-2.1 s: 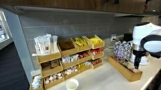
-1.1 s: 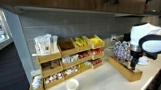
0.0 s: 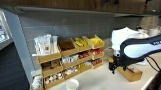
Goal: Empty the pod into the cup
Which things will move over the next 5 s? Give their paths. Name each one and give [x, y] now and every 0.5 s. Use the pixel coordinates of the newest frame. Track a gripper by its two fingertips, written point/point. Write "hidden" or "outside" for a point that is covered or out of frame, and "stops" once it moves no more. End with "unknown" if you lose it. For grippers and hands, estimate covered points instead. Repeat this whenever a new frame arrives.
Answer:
gripper: [124, 70]/[114, 73] [124, 70]/[114, 73] [122, 75]/[111, 77] [116, 83]/[104, 81] [113, 84]/[101, 81] [110, 86]/[99, 81] outside/[98, 85] outside/[97, 87] outside/[96, 85] stops

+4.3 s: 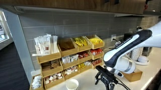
small creamer pod: hidden hidden hidden hidden [96, 89] [92, 87] [88, 83] [84, 79] [83, 77] [83, 77] [81, 78]
gripper: outside/[96, 85] outside/[96, 85] outside/[96, 87] outside/[97, 89] outside/[97, 89] [95, 89]/[94, 87] [90, 84]/[88, 82] [86, 78]/[84, 77] [85, 77]/[84, 76] [85, 77]/[84, 76] [83, 78]/[81, 77]

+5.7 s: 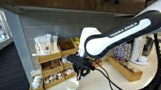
small creamer pod: [77, 79] [74, 80] [73, 79] [72, 79] [71, 78] [71, 78] hidden hidden hidden hidden hidden
gripper: [80, 79]/[78, 77] [77, 79]/[75, 79] [76, 77]/[74, 77] [75, 76]/[73, 76] [74, 76]/[72, 75] [74, 75]/[72, 75] [75, 76]/[73, 76] [75, 74]/[73, 74] [74, 73]/[72, 74] stops

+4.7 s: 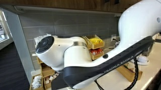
gripper: [73, 73]/[71, 74] [73, 72]/[71, 73] [73, 71]/[71, 72] [73, 71]/[71, 71] [74, 70]/[72, 71] [74, 70]/[72, 71] [74, 70]/[72, 71] [74, 70]/[72, 71] [74, 70]/[72, 71] [75, 71]/[73, 72] [76, 71]/[73, 72]

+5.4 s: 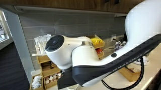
small creamer pod: hidden hidden hidden hidden [76, 78] [82, 83] [89, 87] hidden hidden hidden hidden
gripper: [75, 73]/[73, 73] [76, 76]/[73, 76] [77, 77]/[74, 77] [76, 76]/[74, 77] [79, 76]/[77, 76] [85, 81]/[83, 81] [92, 87]/[90, 86] outside/[94, 89] outside outside outside

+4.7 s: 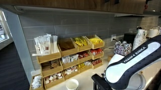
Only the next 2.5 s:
gripper: outside outside/[92, 89] [99, 89]/[88, 83] [98, 81]/[85, 78] [97, 75]/[85, 76] [99, 73]/[86, 76]

